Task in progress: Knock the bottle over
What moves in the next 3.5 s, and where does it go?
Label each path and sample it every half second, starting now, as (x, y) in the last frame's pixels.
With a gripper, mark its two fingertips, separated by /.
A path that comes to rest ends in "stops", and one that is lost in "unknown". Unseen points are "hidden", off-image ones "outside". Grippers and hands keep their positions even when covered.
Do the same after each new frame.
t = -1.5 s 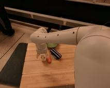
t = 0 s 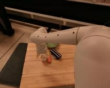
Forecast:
small plastic bottle with white label: (43, 57) (43, 57) (43, 57) (43, 57) (44, 54) (40, 54) (35, 56) (31, 58)
robot's right gripper: (38, 58)/(49, 57) (38, 58)/(49, 57) (37, 61)/(48, 59) (41, 60)/(51, 58) (44, 55)/(53, 53) (43, 49)/(52, 46) (42, 50)/(51, 46) (42, 50)/(51, 46)

